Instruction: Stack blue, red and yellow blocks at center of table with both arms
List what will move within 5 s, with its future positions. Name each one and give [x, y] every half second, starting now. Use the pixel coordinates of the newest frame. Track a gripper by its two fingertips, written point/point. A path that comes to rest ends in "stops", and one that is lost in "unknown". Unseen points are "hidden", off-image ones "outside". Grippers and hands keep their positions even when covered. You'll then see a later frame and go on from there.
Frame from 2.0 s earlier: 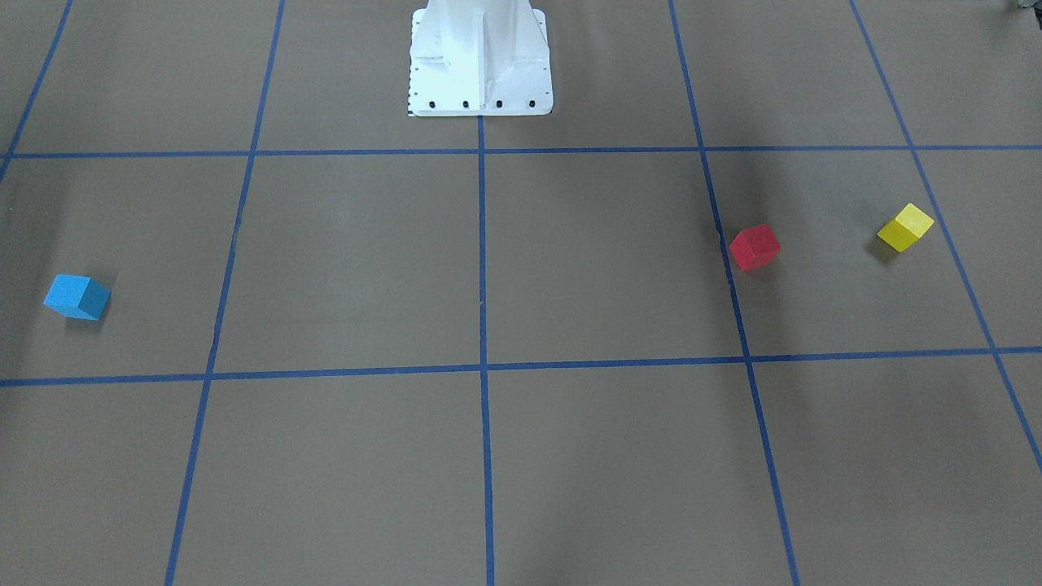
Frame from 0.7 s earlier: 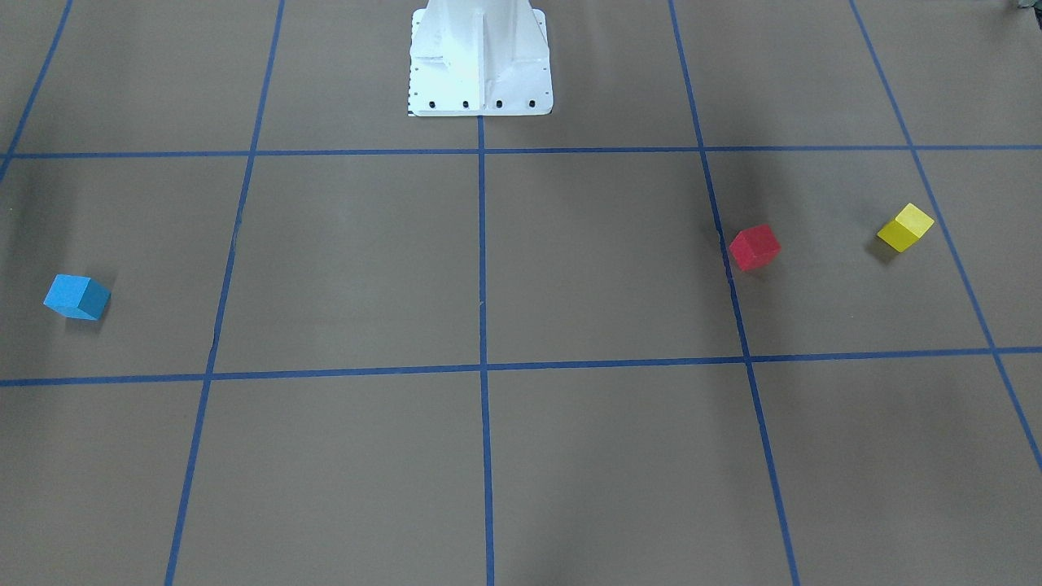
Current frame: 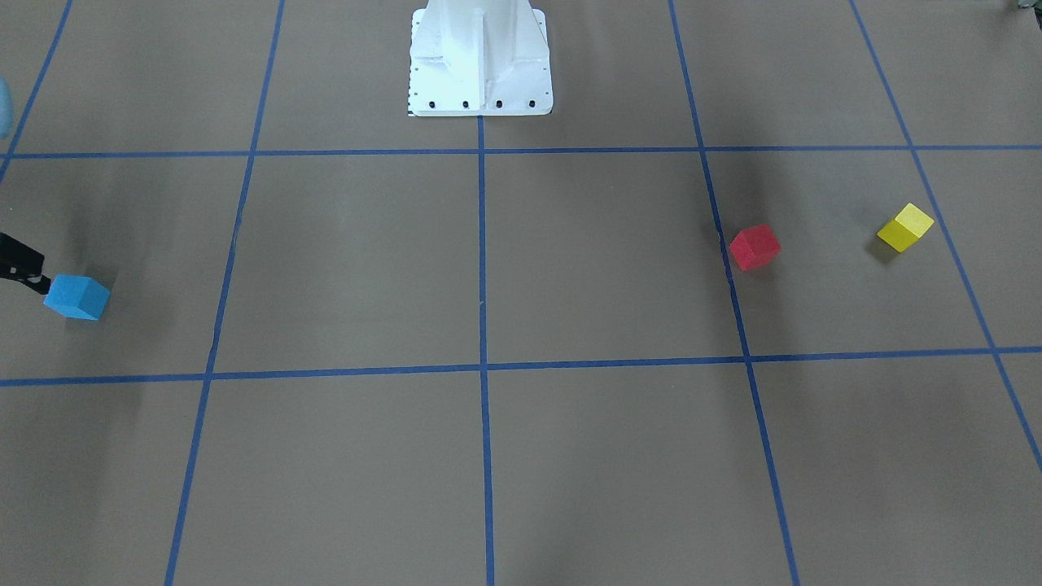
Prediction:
blue block: [76, 296] [76, 296] [76, 296] [76, 296] [76, 296] [75, 299] [181, 308] [348, 321] [453, 309] [479, 301] [477, 300]
robot's right gripper: [43, 288]/outside [101, 284]/[35, 289] [93, 285]/[28, 289] [99, 286]/[34, 290] [103, 290]/[42, 294] [101, 293]/[64, 297] [136, 304]/[95, 310] [356, 313]/[315, 320] [492, 299]/[455, 301] stops

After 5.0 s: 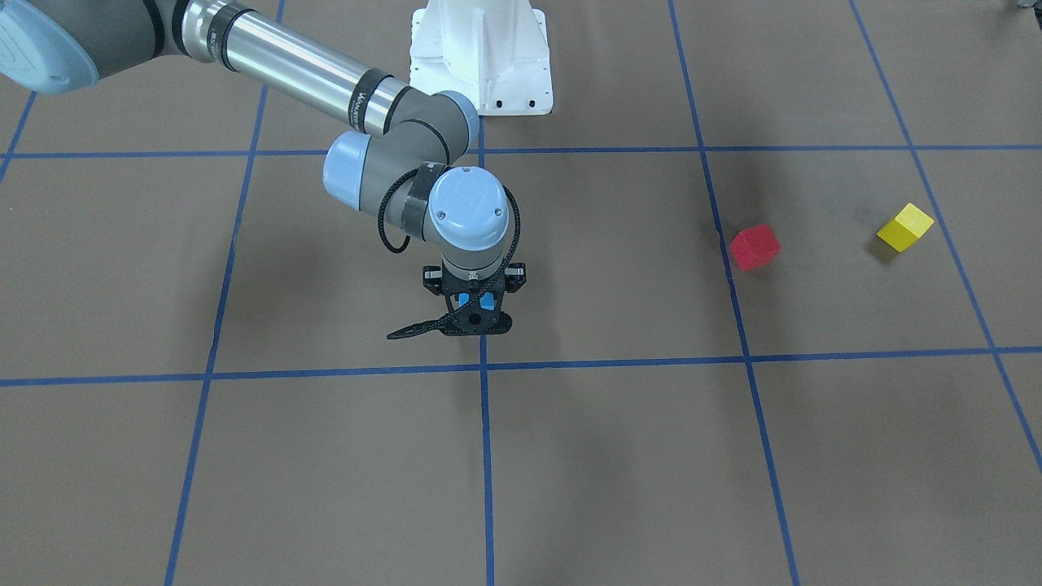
red block: [754, 247] [754, 247] [754, 247] [754, 247] [754, 247] [754, 247] [754, 247] [752, 247] [750, 247] [737, 251] [672, 272]
robot's left gripper: outside outside outside [974, 239]/[915, 242] [804, 234]/[754, 246] [782, 231]/[733, 244] [782, 236]/[734, 250] [779, 238]/[731, 252] [775, 242]/[732, 255] [763, 240]/[735, 248] [739, 214]/[705, 222]
robot's right gripper: [494, 294]/[459, 296] [513, 295]/[456, 296] [484, 316]/[419, 316] [337, 357]/[262, 363] [206, 383]/[127, 400] [192, 385]/[114, 402] stops

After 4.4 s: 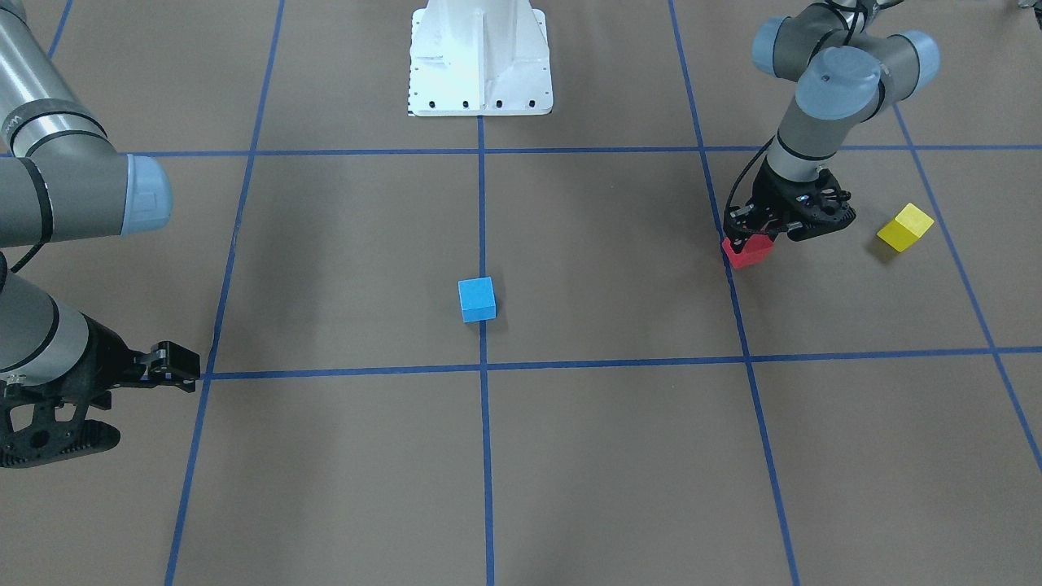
red block: [747, 247] [682, 269] [617, 290] [562, 303] [525, 299] [489, 295] [484, 292] [482, 289] [480, 287] stops
robot's left gripper: [764, 243]/[736, 251] [750, 216]/[717, 223] [655, 249]/[618, 254] [571, 315]/[532, 317] [525, 317]/[487, 321] [504, 311]/[468, 316] [502, 302]/[467, 307] [502, 298]/[467, 302] [499, 291]/[464, 296] stops
robot's right gripper: [190, 385]/[112, 401] [189, 385]/[111, 402] [183, 386]/[105, 402] [178, 385]/[100, 400] [178, 384]/[100, 400] [178, 383]/[100, 399] [178, 382]/[100, 398] [176, 383]/[98, 398] [171, 384]/[93, 399] stops

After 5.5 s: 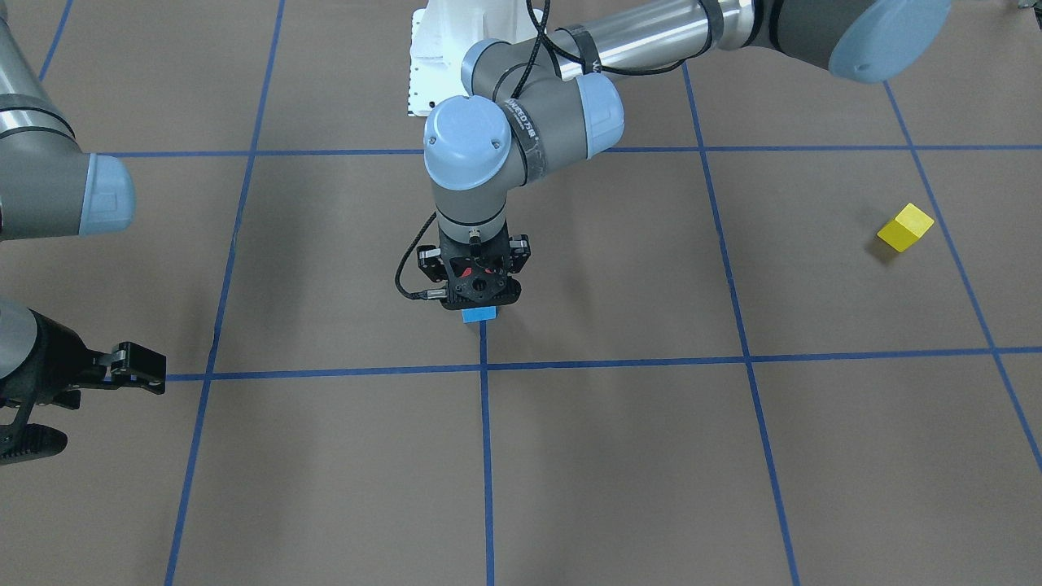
yellow block: [905, 226] [905, 226] [905, 226] [905, 226] [905, 226] [905, 226] [905, 226] [908, 228] [911, 230] [915, 233] [879, 230]
robot's left gripper: [492, 284]/[457, 287] [505, 278]/[443, 284] [571, 245]/[505, 249] [802, 181]/[736, 172] [936, 192]/[877, 175] [954, 207]/[900, 190] [946, 229]/[893, 213] [946, 236]/[893, 220] [943, 240]/[892, 225] [928, 242]/[897, 233] [910, 238]/[879, 229]

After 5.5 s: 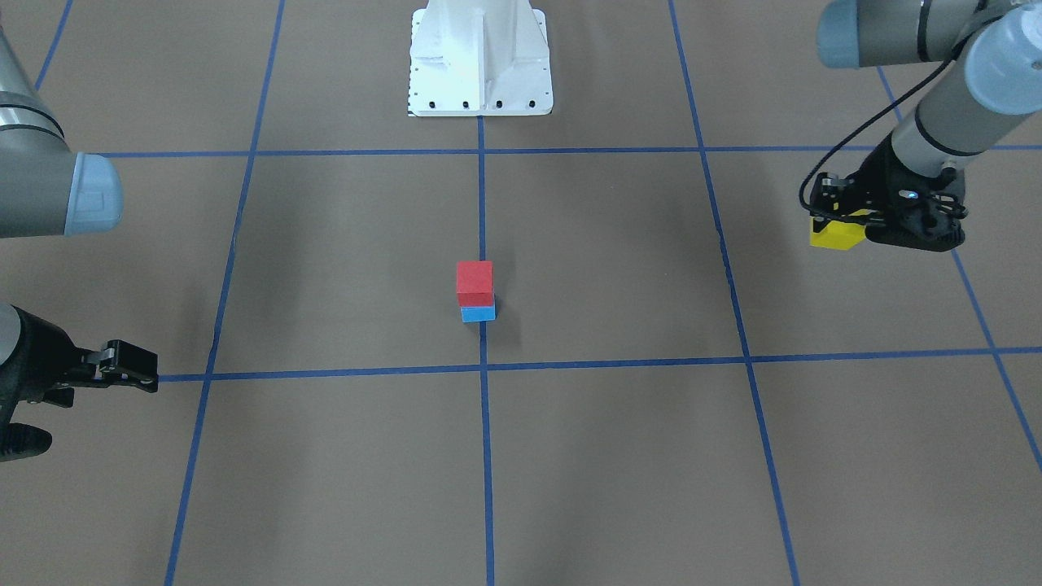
yellow block: [838, 228] [670, 251] [557, 277] [508, 289] [500, 292] [491, 294] [487, 293] [485, 291] [484, 288] [482, 282] [480, 276]
robot's left gripper: [853, 234]/[815, 229] [686, 251]/[646, 252] [564, 285]/[521, 290] [509, 293]/[468, 299] [508, 293]/[469, 299] [510, 302]/[471, 305] [508, 300]/[470, 302] [506, 297]/[469, 299] [505, 296]/[467, 298] stops

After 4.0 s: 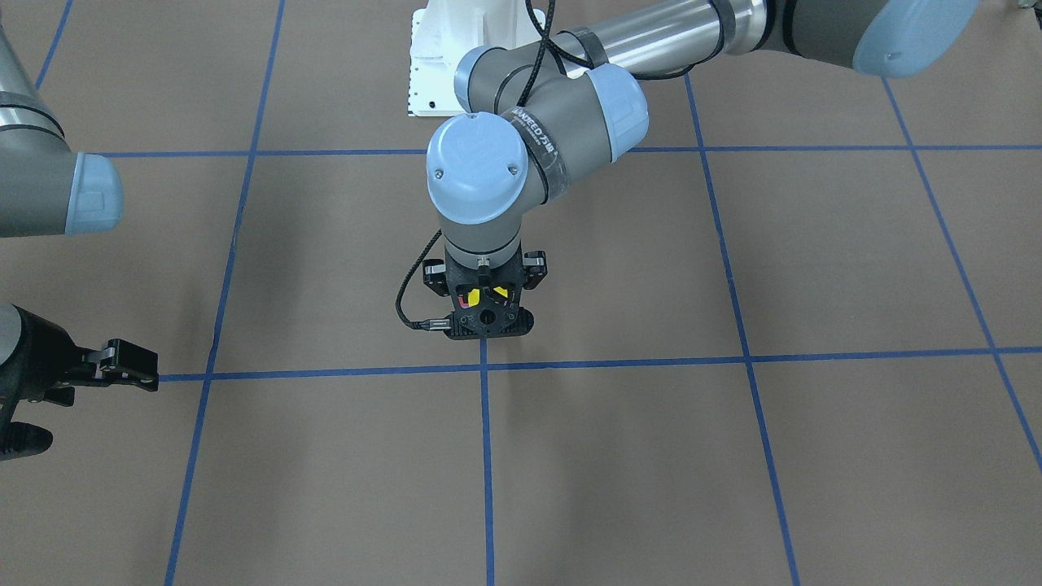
yellow block: [484, 288] [482, 282] [480, 276] [478, 270] stops
robot's left gripper: [505, 296]/[467, 298] [504, 295]/[466, 297] [500, 290]/[462, 292] [500, 272]/[463, 272] [497, 268]/[460, 268] stops

